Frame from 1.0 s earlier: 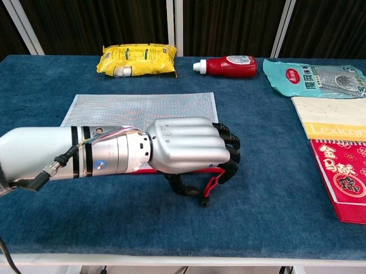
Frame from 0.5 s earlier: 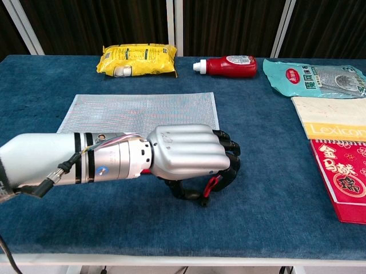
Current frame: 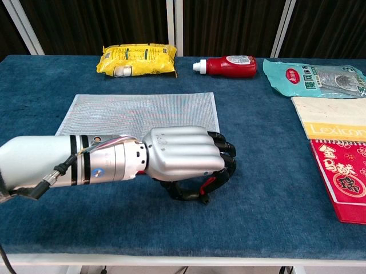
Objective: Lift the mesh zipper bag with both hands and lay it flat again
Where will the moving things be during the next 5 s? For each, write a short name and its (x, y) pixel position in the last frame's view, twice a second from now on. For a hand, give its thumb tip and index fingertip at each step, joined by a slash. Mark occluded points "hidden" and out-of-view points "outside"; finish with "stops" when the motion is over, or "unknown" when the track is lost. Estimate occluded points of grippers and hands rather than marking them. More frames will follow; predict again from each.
white mesh bag with red zipper: (137, 133) (138, 132) (116, 129) (111, 120) (114, 115) (114, 114) (125, 103) (129, 93) (132, 83) (143, 69) (166, 60)
left robot hand: (199, 195)/(204, 191) (198, 187)/(201, 183) (189, 105)/(192, 99) (170, 53)/(170, 45) (159, 31)/(161, 22) (155, 27)/(156, 18) (129, 30)/(130, 21) (109, 47)/(109, 38) (109, 62)/(108, 54) (95, 81)/(94, 74) (58, 105)/(57, 99)
right robot hand: outside outside (365, 111)/(355, 90) (259, 98)/(240, 73) (178, 91)/(163, 68) (155, 92)/(145, 73) (139, 73)/(134, 57) (134, 59)/(133, 47) (136, 44)/(135, 34) (146, 24)/(146, 16) (177, 4)/(178, 1)

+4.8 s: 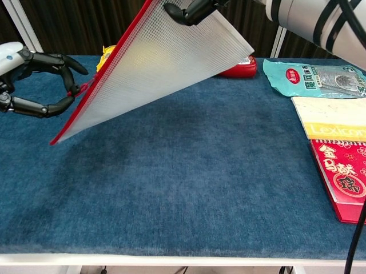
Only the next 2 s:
white mesh bag with red zipper: (157, 58) (180, 62) (188, 71) (161, 136) (175, 150)
left robot hand: (73, 98)/(71, 92) (36, 116)/(35, 111) (29, 121)/(26, 116) (18, 98)/(25, 62) outside
right robot hand: (164, 6)/(165, 1) (196, 0)/(198, 0) (203, 18)/(208, 3) (210, 139)/(183, 99) (300, 191)/(242, 136)

